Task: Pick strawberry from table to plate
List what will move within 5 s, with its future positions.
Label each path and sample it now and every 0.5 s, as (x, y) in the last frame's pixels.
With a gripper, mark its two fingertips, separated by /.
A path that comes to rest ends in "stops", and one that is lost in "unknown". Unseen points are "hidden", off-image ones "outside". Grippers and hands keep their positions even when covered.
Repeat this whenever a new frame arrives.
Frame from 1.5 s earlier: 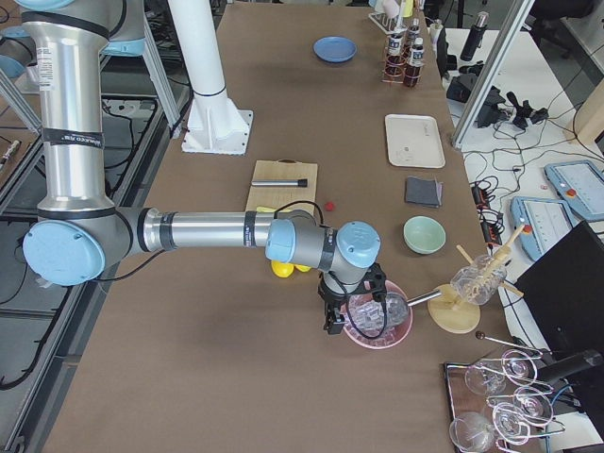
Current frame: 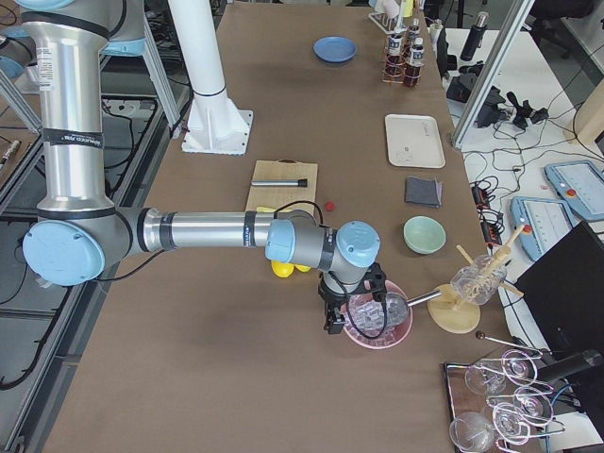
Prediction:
blue plate: (335, 49) (335, 49) (335, 49) (335, 49) (335, 49) (335, 49) (335, 49) (338, 50) (342, 52) (344, 56) (337, 81)
left gripper: (333, 333)/(333, 327) (335, 327)/(335, 320) (337, 320)/(337, 314) (338, 315)/(338, 308) (333, 314)/(333, 307) (330, 313)/(329, 307) (330, 313)/(329, 306) (335, 300)/(334, 294) (343, 280)/(343, 274) (349, 260)/(349, 254) (344, 235)/(344, 230)
right gripper: outside outside outside outside outside (341, 35)/(341, 32) (339, 40)/(339, 38) (340, 42)/(340, 40) (343, 42)/(343, 40) (344, 45)/(344, 43) (335, 68)/(335, 67)

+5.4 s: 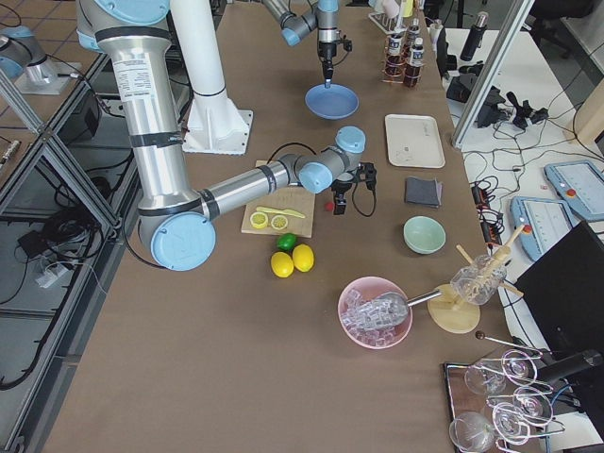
blue plate: (331, 101) (327, 108) (324, 114) (322, 119) stops
left gripper: (339, 214)/(339, 210) (335, 216)/(336, 211) (332, 217)/(333, 212) (332, 209)/(334, 205) (332, 198)/(334, 196) (328, 169)/(329, 167) (323, 140)/(324, 138) (320, 130)/(321, 128) (318, 130)/(319, 128) (324, 131)/(325, 128) (330, 132)/(330, 128)
right gripper: (327, 88)/(327, 86) (324, 94)/(324, 92) (320, 100)/(320, 98) (319, 102)/(319, 99) (320, 101)/(320, 97) (333, 78)/(333, 74) (346, 55)/(346, 51) (351, 42)/(351, 39) (351, 37)/(351, 34) stops

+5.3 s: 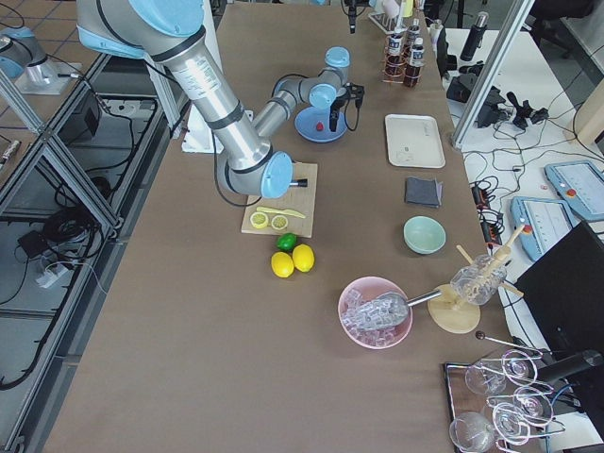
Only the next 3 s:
left gripper: (333, 132)/(333, 128) (351, 204)/(352, 199) (363, 263)/(364, 257) (363, 297)/(363, 291) (362, 310)/(362, 303) stops

